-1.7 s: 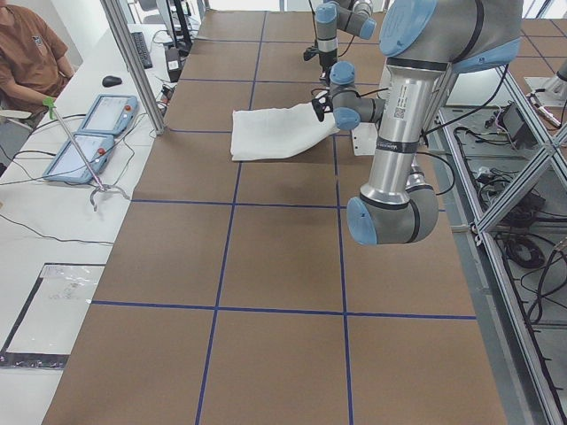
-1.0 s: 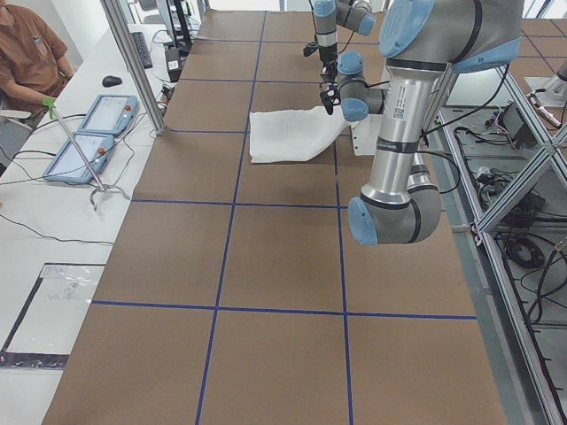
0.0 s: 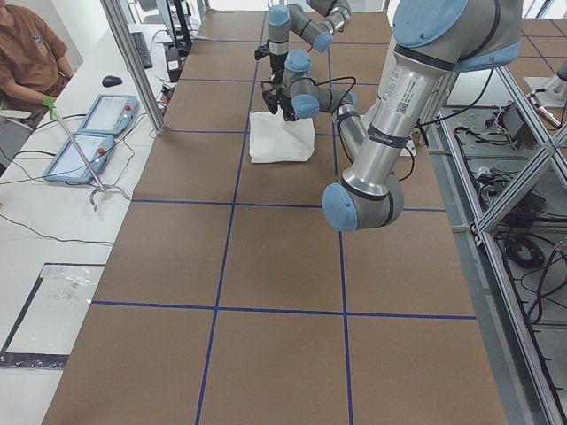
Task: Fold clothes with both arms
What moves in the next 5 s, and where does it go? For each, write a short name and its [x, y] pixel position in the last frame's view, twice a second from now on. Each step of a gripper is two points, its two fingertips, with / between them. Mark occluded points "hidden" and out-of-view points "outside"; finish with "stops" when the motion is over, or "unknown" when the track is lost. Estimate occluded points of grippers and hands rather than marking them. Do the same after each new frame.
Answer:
white cloth: [282, 135] [279, 135] [275, 135] [273, 135] [271, 135] stops
robot's left gripper: [288, 119]/[288, 119] [267, 128]/[267, 128] [259, 130]/[259, 129] [256, 129]/[256, 128] [258, 138]/[249, 122] [250, 141]/[240, 123] [249, 151]/[241, 132] stops
robot's right gripper: [281, 96]/[282, 95] [270, 99]/[271, 98] [263, 99]/[264, 98] [257, 101]/[261, 99] [249, 99]/[260, 93] [246, 101]/[257, 93] [240, 111]/[251, 102] [243, 119]/[253, 111] [250, 122]/[255, 117] [246, 117]/[251, 114] [247, 116]/[250, 114]

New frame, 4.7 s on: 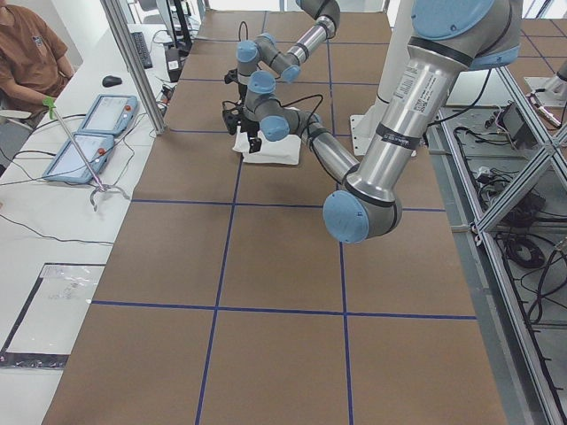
robot's left gripper: [251, 152]/[243, 133] [251, 152]/[244, 133] [251, 152]/[244, 133] [251, 152]/[244, 133] [251, 152]/[244, 133] [251, 152]/[244, 133] [251, 152]/[244, 133] [248, 152]/[241, 133] [237, 173]/[235, 151] [216, 215]/[224, 191] [214, 269]/[230, 245]
robot's right gripper: [246, 117]/[250, 114] [248, 115]/[248, 114] [247, 111]/[248, 111] [257, 110]/[258, 110] [255, 106]/[256, 106] [249, 103]/[249, 103] [243, 104]/[251, 97] [231, 90]/[242, 80] [236, 50]/[242, 41] [251, 20]/[253, 11] [266, 5]/outside

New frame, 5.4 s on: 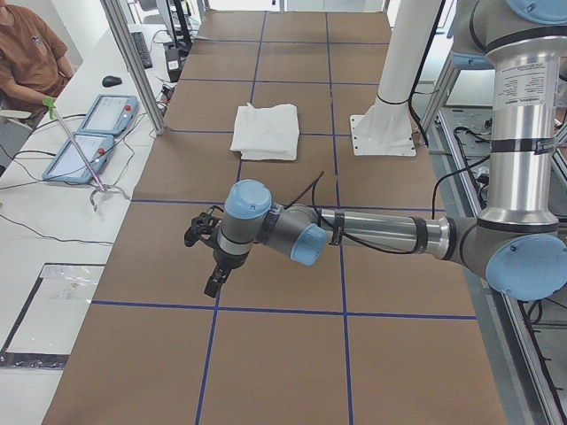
robot's left gripper: [212, 291]/[229, 265] [219, 318]/[233, 289] [232, 321]/[241, 290] [243, 312]/[250, 280] [243, 308]/[250, 276] stops
robot's right gripper: [274, 5]/outside [277, 7]/outside [277, 7]/outside [277, 8]/[278, 0] [281, 8]/[282, 1] [285, 9]/[288, 2] stops

